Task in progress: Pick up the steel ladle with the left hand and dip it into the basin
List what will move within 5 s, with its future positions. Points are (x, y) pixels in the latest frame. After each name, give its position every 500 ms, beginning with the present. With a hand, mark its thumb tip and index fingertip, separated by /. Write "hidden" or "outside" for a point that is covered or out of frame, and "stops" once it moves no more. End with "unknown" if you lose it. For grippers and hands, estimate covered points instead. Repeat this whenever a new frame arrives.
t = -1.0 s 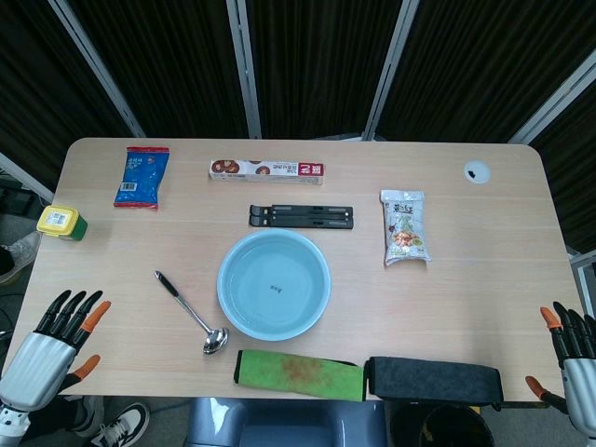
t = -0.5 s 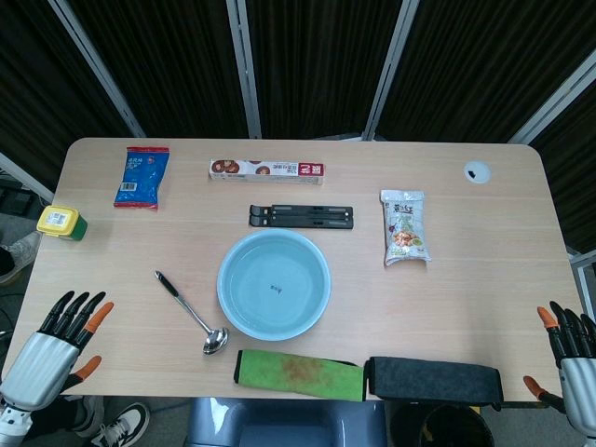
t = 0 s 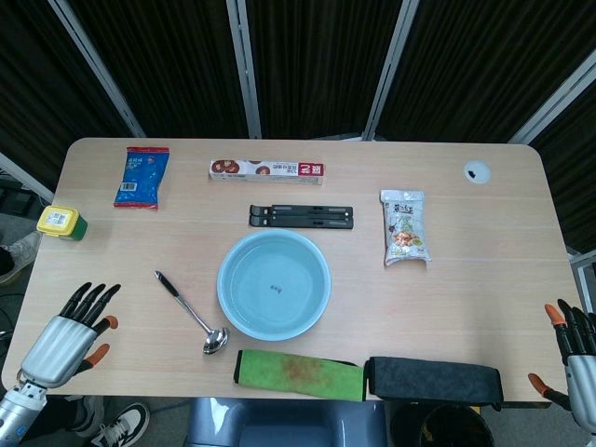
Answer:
steel ladle with black handle: (193, 313) (193, 313) (193, 313) (193, 313) (193, 313) (193, 313) (193, 313) (191, 315) (185, 320) (183, 336) (193, 350)
left hand: (107, 345)/(116, 326) (128, 321)/(136, 305) (152, 314)/(159, 298) (168, 311)/(173, 297) (180, 314)/(186, 302) (183, 314)/(189, 302) (185, 311)/(189, 302) (184, 312)/(188, 306) (179, 320)/(183, 314) (174, 336)/(177, 331) (184, 351)/(188, 345)
right hand: (530, 374)/(547, 305) (532, 371)/(550, 302) (536, 372)/(556, 303) (539, 373)/(561, 304) (544, 373)/(568, 303) (544, 372)/(569, 303) (545, 371)/(570, 302) (544, 371)/(570, 301) (541, 371)/(564, 302) (538, 373)/(561, 304) (536, 375)/(558, 306)

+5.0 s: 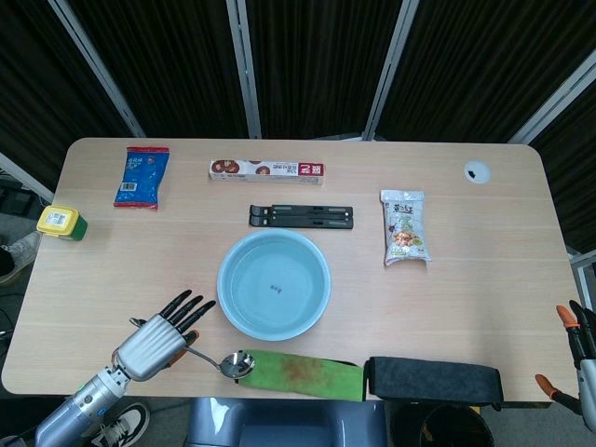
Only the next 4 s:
steel ladle with black handle: (193, 350) (220, 356) (241, 332) (242, 305) (237, 289) (241, 285) (242, 278) (245, 274) (242, 270)
left hand: (184, 351)/(188, 345) (212, 353)/(218, 347) (234, 327)/(239, 321) (235, 300)/(241, 293) (231, 283)/(237, 276) (235, 280)/(241, 273) (236, 275)/(242, 267) (239, 270)/(246, 263) (237, 267)/(244, 259)
right hand: (536, 375)/(558, 306) (539, 378)/(564, 309) (546, 375)/(571, 305) (550, 371)/(579, 302) (554, 369)/(586, 301) (556, 369)/(587, 301) (557, 370)/(590, 300) (555, 371)/(586, 302) (548, 371)/(576, 301)

